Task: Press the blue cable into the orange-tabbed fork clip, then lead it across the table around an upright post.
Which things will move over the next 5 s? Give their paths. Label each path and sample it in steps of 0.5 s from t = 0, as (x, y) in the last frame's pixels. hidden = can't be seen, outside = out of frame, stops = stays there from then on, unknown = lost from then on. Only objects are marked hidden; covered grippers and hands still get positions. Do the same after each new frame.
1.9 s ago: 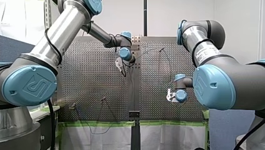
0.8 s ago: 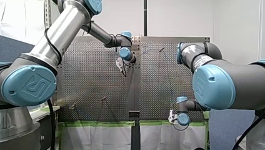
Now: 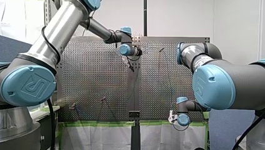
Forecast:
blue cable: (135, 85) (136, 86) (138, 87) (139, 89) stops
robot's left gripper: (140, 52) (147, 50) (152, 47) (153, 44) (152, 47) (153, 40) (154, 42) (158, 46) (158, 45) (156, 46) (153, 46)

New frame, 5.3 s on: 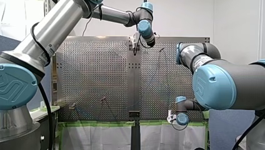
robot's left gripper: (152, 43) (155, 40) (160, 38) (160, 45) (163, 45) (164, 52) (161, 51) (160, 57) (156, 64) (152, 70) (146, 82)

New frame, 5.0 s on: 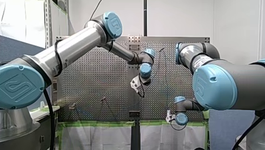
robot's left gripper: (146, 82) (137, 87) (136, 92) (142, 92) (145, 97) (145, 98) (138, 102) (126, 112) (120, 113) (121, 114) (118, 115)

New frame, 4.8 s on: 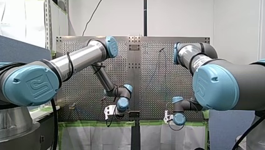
blue cable: (139, 92) (139, 92) (139, 92) (138, 92) (137, 90) (136, 89) (134, 87) (132, 86) (130, 84) stops
robot's left gripper: (120, 115) (118, 116) (121, 112) (120, 110) (119, 107) (111, 111) (98, 115) (93, 113) (91, 109) (90, 109) (89, 108)

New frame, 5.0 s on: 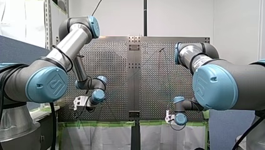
blue cable: (128, 83) (128, 83) (128, 83) (128, 83) (128, 83) (128, 83) (129, 85) (129, 87) stops
robot's left gripper: (89, 108) (89, 105) (92, 103) (93, 102) (93, 103) (92, 105) (93, 103) (95, 102) (98, 98) (102, 98) (100, 101)

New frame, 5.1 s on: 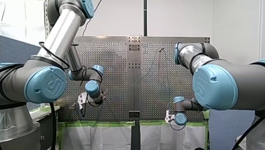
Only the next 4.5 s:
robot's left gripper: (100, 101) (99, 101) (100, 101) (102, 96) (102, 91) (110, 86) (115, 89) stops

